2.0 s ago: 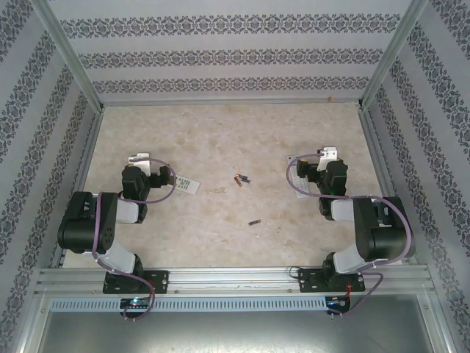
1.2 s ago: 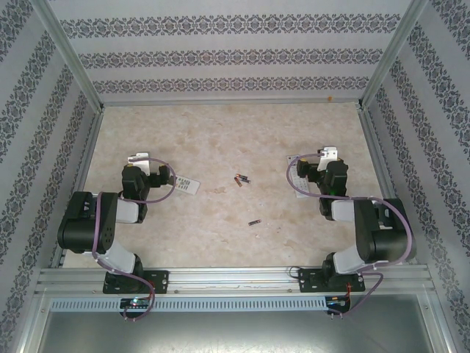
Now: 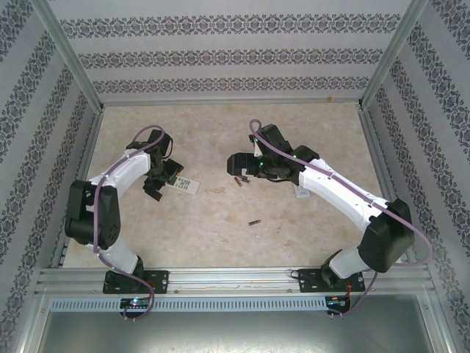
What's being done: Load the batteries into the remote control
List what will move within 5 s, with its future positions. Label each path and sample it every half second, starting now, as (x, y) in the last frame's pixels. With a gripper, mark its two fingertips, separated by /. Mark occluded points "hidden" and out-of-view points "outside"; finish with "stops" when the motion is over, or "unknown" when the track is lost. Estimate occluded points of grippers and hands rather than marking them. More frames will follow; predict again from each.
white remote control with display: (181, 184) (181, 184) (182, 174) (183, 163) (183, 151) (202, 93) (216, 68) (221, 69) (233, 77) (242, 85) (238, 94)
robot's left gripper: (162, 195)/(177, 176) (169, 190)/(184, 172) (169, 191)/(183, 174) (171, 189)/(181, 179) (175, 171)/(182, 160) (198, 73)/(199, 68) (217, 59)/(214, 59) (218, 55)/(214, 54) (220, 57)/(216, 53) (211, 92)/(220, 76) (233, 101)/(235, 98)
robot's right gripper: (231, 167)/(256, 170) (237, 166)/(262, 168) (239, 165)/(264, 167) (239, 166)/(265, 167) (250, 143)/(272, 154) (226, 79)/(238, 96) (216, 75)/(222, 89) (216, 72)/(221, 82) (218, 74)/(223, 79) (236, 101)/(247, 96) (229, 119)/(240, 112)

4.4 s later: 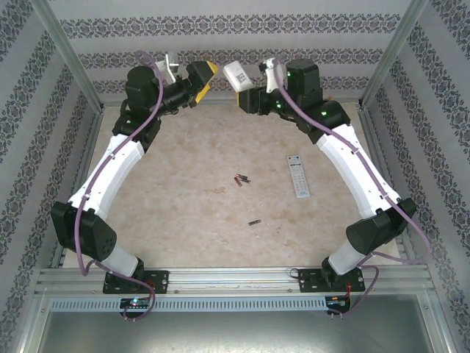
white remote control with display: (242, 83) (239, 93) (235, 102) (232, 110) (227, 117) (227, 121) (217, 126) (200, 150) (188, 175) (188, 182) (189, 185)
white battery cover: hidden hidden hidden (243, 121) (238, 128) (239, 132) (256, 141) (263, 151) (259, 161) stops
robot's left gripper: (208, 85)/(216, 70) (233, 100)/(235, 95) (233, 105)/(234, 102) (232, 98)/(233, 95) (227, 108)/(227, 105) (227, 108)/(227, 105) (218, 102)/(218, 99) (197, 142)/(199, 140) (186, 170)/(188, 167) (183, 175)/(185, 172) (178, 186)/(185, 175)
robot's right gripper: (239, 96)/(250, 93) (228, 117)/(239, 110) (240, 104)/(263, 104) (238, 115)/(246, 127) (237, 121)/(242, 130) (239, 123)/(241, 128) (254, 140)/(255, 142) (260, 145)/(261, 147) (256, 155)/(260, 160) (276, 149)/(288, 161) (280, 150)/(293, 163)

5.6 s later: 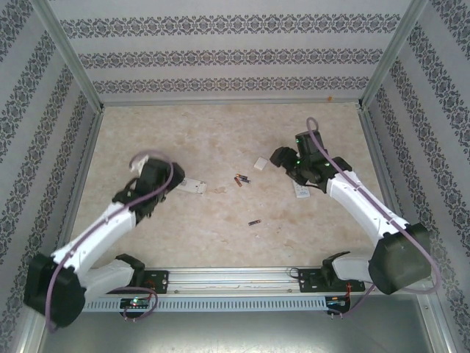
robot's left gripper: (160, 183)/(177, 171) (175, 153)/(197, 151) (177, 166)/(199, 166) (173, 171)/(196, 171) (172, 182)/(195, 180) (168, 177)/(190, 173) (170, 173)/(188, 173) (170, 180)/(188, 180) (167, 185)/(183, 181) (164, 180)/(181, 176) (164, 185)/(179, 181)
robot's right gripper: (275, 159)/(289, 171) (249, 211)/(266, 215) (252, 218)/(262, 207) (256, 230)/(255, 218) (255, 226)/(254, 219) (251, 219)/(251, 216) (239, 191)/(242, 191) (227, 193)/(228, 193) (226, 193)/(227, 193) (224, 192)/(226, 192) (221, 191)/(222, 191)

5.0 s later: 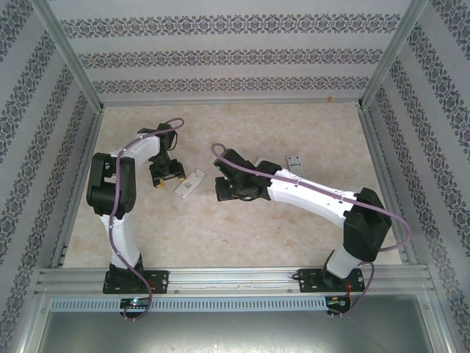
white remote control with display: (190, 183) (190, 183) (190, 183) (196, 189) (215, 210) stops
robot's left gripper: (164, 185)/(180, 181) (173, 182)/(196, 180) (183, 181)/(200, 188) (189, 185)/(198, 191) (210, 206)/(212, 220) (211, 191)/(216, 215) (171, 183)/(194, 176) (182, 207)/(201, 197) (182, 209)/(202, 199) (185, 212)/(202, 204) (190, 217)/(205, 211)
robot's right gripper: (221, 191)/(222, 191) (227, 181)/(228, 180) (232, 181)/(233, 181) (237, 176)/(238, 176) (268, 183)/(270, 183) (269, 191)/(271, 191) (235, 206)/(236, 205) (227, 209)/(228, 209) stops

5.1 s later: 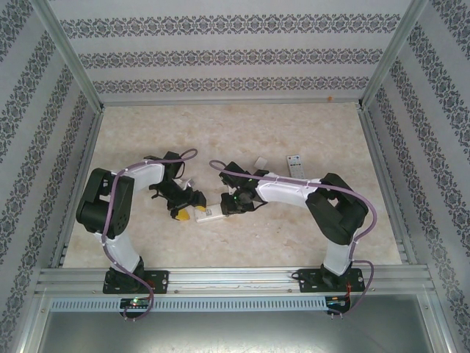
robot's right gripper: (226, 211)/(230, 211) (225, 211)/(228, 211) (225, 210)/(227, 210) (225, 209)/(227, 209) (225, 208)/(226, 208) (221, 207)/(222, 206) (221, 203)/(228, 202) (225, 209)/(229, 208) stops

